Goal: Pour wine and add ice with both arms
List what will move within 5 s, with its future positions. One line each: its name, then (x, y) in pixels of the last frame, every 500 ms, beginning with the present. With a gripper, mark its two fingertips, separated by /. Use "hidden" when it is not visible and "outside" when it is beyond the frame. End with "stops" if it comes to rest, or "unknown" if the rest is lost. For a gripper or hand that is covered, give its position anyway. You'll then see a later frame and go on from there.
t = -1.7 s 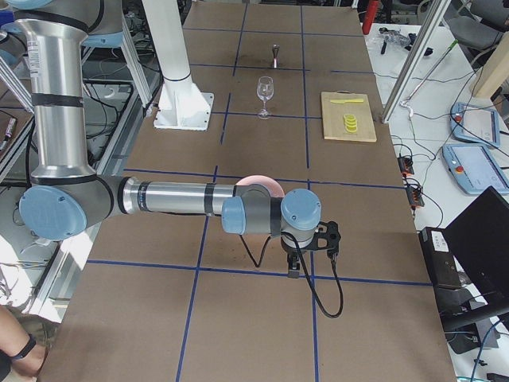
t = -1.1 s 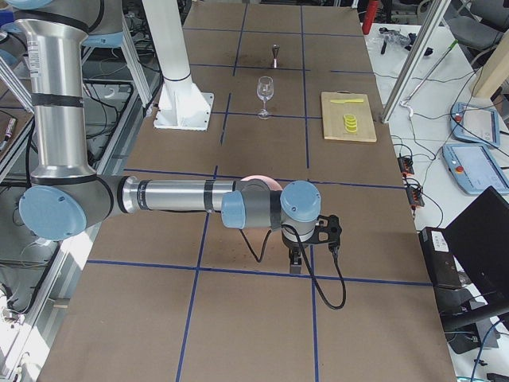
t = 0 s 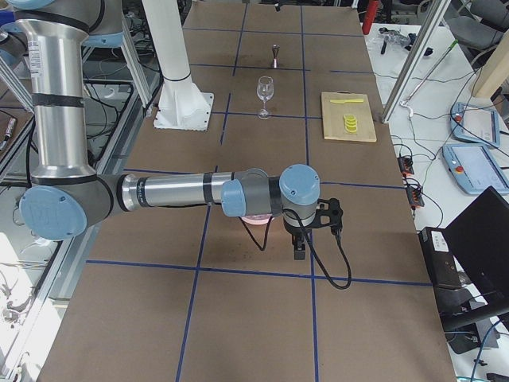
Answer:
steel jigger: (275, 56) (275, 56) (275, 56) (275, 56) (275, 56) (275, 56) (275, 56) (275, 56) (280, 50) (284, 44) (288, 38)
robot's left gripper: (279, 6)/(277, 11) (267, 23)/(266, 28) (258, 41)/(259, 47) (264, 49)/(265, 56) (270, 52)/(271, 60) (273, 55)/(274, 61) (275, 55)/(276, 59) (276, 56)/(276, 59) (279, 51)/(279, 53) (283, 43)/(283, 45) (289, 38)/(289, 41)
robot's right gripper: (297, 224)/(298, 252) (296, 223)/(298, 252) (297, 216)/(299, 244) (295, 192)/(293, 218) (291, 176)/(288, 200) (289, 172)/(286, 196) (289, 172)/(286, 195) (289, 172)/(286, 196) (288, 173)/(285, 196) (287, 171)/(284, 194) (281, 167)/(278, 189)

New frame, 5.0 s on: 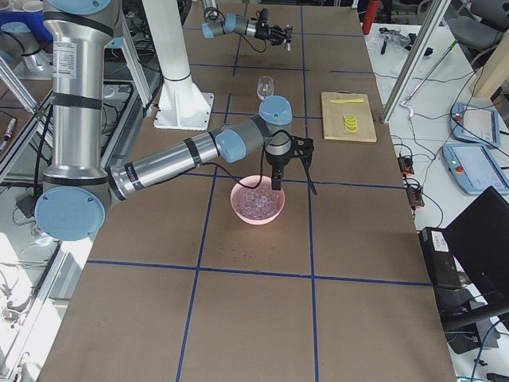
steel jigger: (288, 38) (285, 42) (283, 46) (275, 54) (270, 60) (269, 60) (268, 60) (269, 58) (269, 56) (270, 54) (272, 49)
robot's left gripper: (290, 38)/(289, 40) (290, 38)/(289, 41) (285, 47)/(283, 50) (277, 58)/(275, 61) (272, 60)/(270, 64) (272, 60)/(270, 64) (272, 59)/(270, 63) (272, 57)/(271, 61) (273, 54)/(272, 58) (273, 53)/(272, 57) (275, 46)/(274, 51)
robot's right gripper: (280, 167)/(278, 189) (268, 176)/(265, 198) (264, 179)/(262, 200) (265, 179)/(262, 200) (264, 179)/(262, 200) (264, 178)/(262, 200) (264, 179)/(262, 200) (264, 179)/(262, 200) (264, 179)/(262, 201) stops

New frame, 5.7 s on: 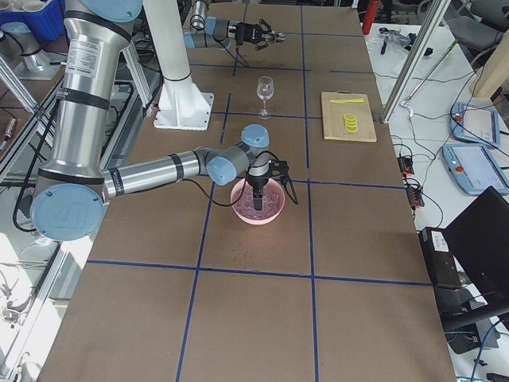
steel jigger: (275, 37) (277, 32) (278, 27) (279, 24) (279, 21) (279, 21) (279, 21) (279, 23) (277, 28) (276, 34) (275, 38)
clear ice cube: (260, 208) (260, 208) (260, 208) (261, 208) (261, 207) (260, 205) (260, 204) (260, 200) (260, 195) (261, 189) (262, 184)
robot's left gripper: (278, 36)/(278, 41) (281, 30)/(280, 35) (281, 25)/(281, 29) (282, 20)/(281, 24) (282, 19)/(281, 23) (282, 19)/(281, 24) (282, 19)/(281, 24) (281, 19)/(281, 24) (281, 19)/(280, 23) (279, 28)/(278, 32) (277, 39)/(276, 42)
robot's right gripper: (259, 190)/(258, 209) (257, 194)/(257, 212) (256, 199)/(257, 210) (260, 198)/(261, 208) (260, 199)/(260, 209) (257, 202)/(257, 211) (257, 203)/(257, 208) (258, 194)/(258, 199) (260, 184)/(260, 189) stops

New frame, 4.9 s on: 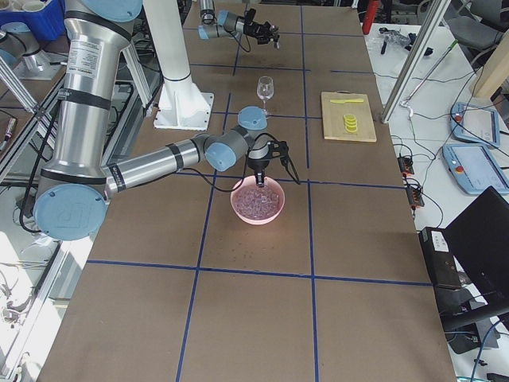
steel jigger: (275, 37) (275, 41) (275, 44) (275, 47) (275, 49) (274, 51) stops
clear ice cube: (262, 185) (263, 182) (265, 178) (268, 171) (273, 154) (278, 137) (280, 131) (281, 125) (282, 118) (283, 109) (284, 101)
robot's left gripper: (277, 37)/(276, 40) (277, 43)/(276, 45) (276, 45)/(276, 47) (276, 47)/(275, 49) (276, 48)/(275, 50) (276, 50)/(275, 52) (275, 52)/(275, 54) (276, 51)/(274, 56) (275, 51)/(272, 58) (272, 51)/(267, 59) (265, 49)/(260, 57)
robot's right gripper: (261, 181)/(261, 186) (262, 179)/(262, 184) (262, 178)/(263, 183) (263, 172)/(264, 177) (266, 157)/(267, 162) (275, 136)/(276, 140) (276, 128)/(277, 133) (277, 123)/(278, 128) (278, 118)/(279, 123) (279, 110)/(279, 115) (280, 102)/(281, 107)

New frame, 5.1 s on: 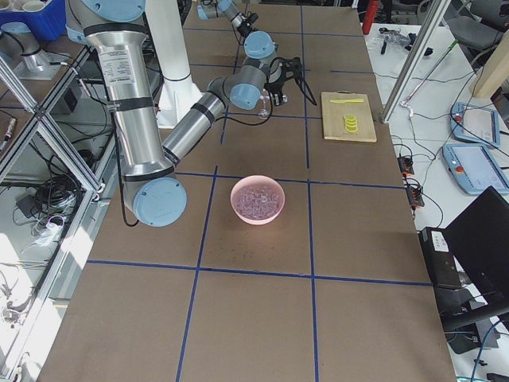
clear ice cube: (284, 99) (281, 88) (278, 77) (274, 73) (268, 77) (266, 81) (265, 86) (265, 91) (265, 95) hidden hidden
robot's left gripper: (262, 45)/(256, 53) (252, 45)/(245, 52) (247, 42)/(241, 49) (250, 40)/(245, 47) (256, 38)/(252, 45) (270, 31)/(265, 38) (280, 24)/(276, 32) (298, 20)/(293, 28) (316, 10)/(312, 19) outside/(317, 5) outside
robot's right gripper: (281, 97)/(281, 103) (280, 84)/(281, 88) (276, 72)/(277, 77) (269, 70)/(269, 75) (264, 74)/(265, 79) (264, 75)/(264, 79) (263, 66)/(264, 81) (268, 64)/(268, 81) (282, 87)/(284, 102) (292, 129)/(299, 143) (305, 170)/(315, 188)

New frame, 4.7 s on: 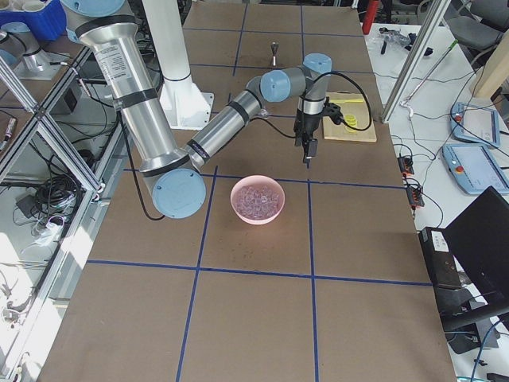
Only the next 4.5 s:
robot's left gripper: outside outside outside outside outside/(283, 0) outside outside stops
robot's right gripper: (297, 147)/(305, 162) (308, 190)/(320, 210) (298, 221)/(306, 247) (299, 231)/(303, 258) (300, 228)/(301, 256) (297, 231)/(297, 260) (296, 235)/(296, 264) (299, 241)/(299, 269) stops

